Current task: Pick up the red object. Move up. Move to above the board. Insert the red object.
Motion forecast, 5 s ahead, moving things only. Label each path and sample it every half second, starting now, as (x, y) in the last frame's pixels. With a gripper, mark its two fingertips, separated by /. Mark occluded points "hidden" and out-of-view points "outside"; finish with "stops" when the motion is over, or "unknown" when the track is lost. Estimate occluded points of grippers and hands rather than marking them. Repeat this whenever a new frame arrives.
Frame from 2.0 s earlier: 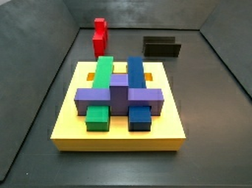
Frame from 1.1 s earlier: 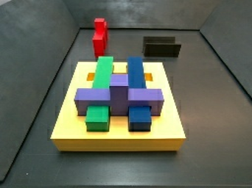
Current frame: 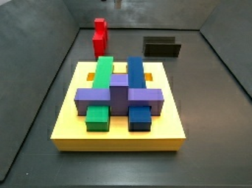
robot gripper: (118, 8)/(104, 0) (111, 18)/(105, 9) (102, 26)/(103, 16) (98, 31)/(102, 19) (96, 31)/(99, 21) (95, 30)/(97, 23) (94, 29)/(96, 24) (94, 29)/(96, 23) outside outside outside

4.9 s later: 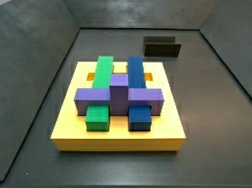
red three-pronged block: hidden (108, 0) (125, 0) (123, 0) (123, 7) (123, 15) (124, 24) (124, 35) (122, 43) (122, 47) (124, 47)
robot gripper: outside outside outside outside outside outside (135, 5)/(113, 5) (134, 20)/(114, 20) (133, 31)/(113, 31) (133, 35)/(113, 35) (134, 36)/(115, 36)

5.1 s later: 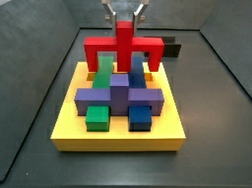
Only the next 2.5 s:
red three-pronged block: (124, 47) (123, 45) (121, 48) (120, 53) (120, 58) (120, 60)
robot gripper: (135, 36)/(115, 36) (133, 33)/(113, 33) (131, 37)/(112, 37) (130, 43)/(111, 43) (130, 47)/(111, 47) (130, 50)/(112, 49)

